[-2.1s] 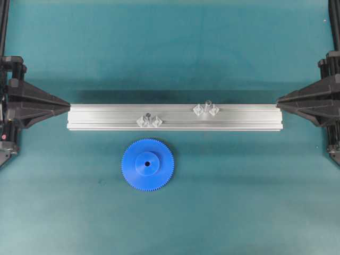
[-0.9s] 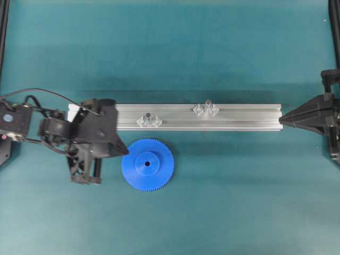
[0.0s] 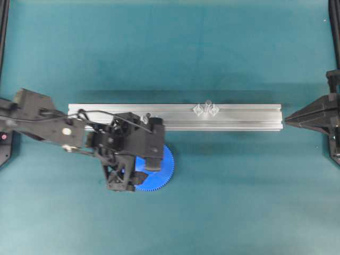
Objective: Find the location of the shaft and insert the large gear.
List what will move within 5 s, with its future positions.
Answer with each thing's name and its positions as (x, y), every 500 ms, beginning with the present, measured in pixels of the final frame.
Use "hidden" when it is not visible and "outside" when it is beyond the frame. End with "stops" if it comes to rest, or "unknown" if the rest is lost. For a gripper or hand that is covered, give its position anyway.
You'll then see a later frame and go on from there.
large blue gear: (148, 165) (148, 165) (148, 165) (148, 165) (148, 165) (147, 165) (146, 164) (149, 161) (166, 148) (183, 124) (202, 110)
robot's left gripper: (149, 160) (153, 162) (153, 163) (153, 163) (152, 162) (151, 162) (150, 163) (153, 160) (169, 141) (187, 116) (203, 106)

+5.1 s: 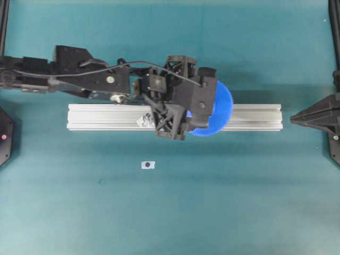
large blue gear: (205, 108) (209, 108) (209, 105) (209, 103) (210, 98) (210, 96) (210, 99) (210, 101) stops
robot's left gripper: (206, 105) (212, 107) (214, 96) (217, 95) (213, 91) (216, 83) (216, 98) (212, 98) (211, 97) (207, 97) (207, 97)

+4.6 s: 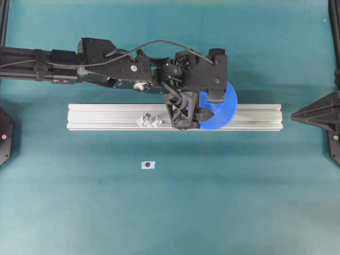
robot's left gripper: (207, 97) (207, 97) (210, 99) (220, 94) (221, 97) (220, 92) (219, 82) (220, 81) (202, 95) (169, 91) (157, 94)

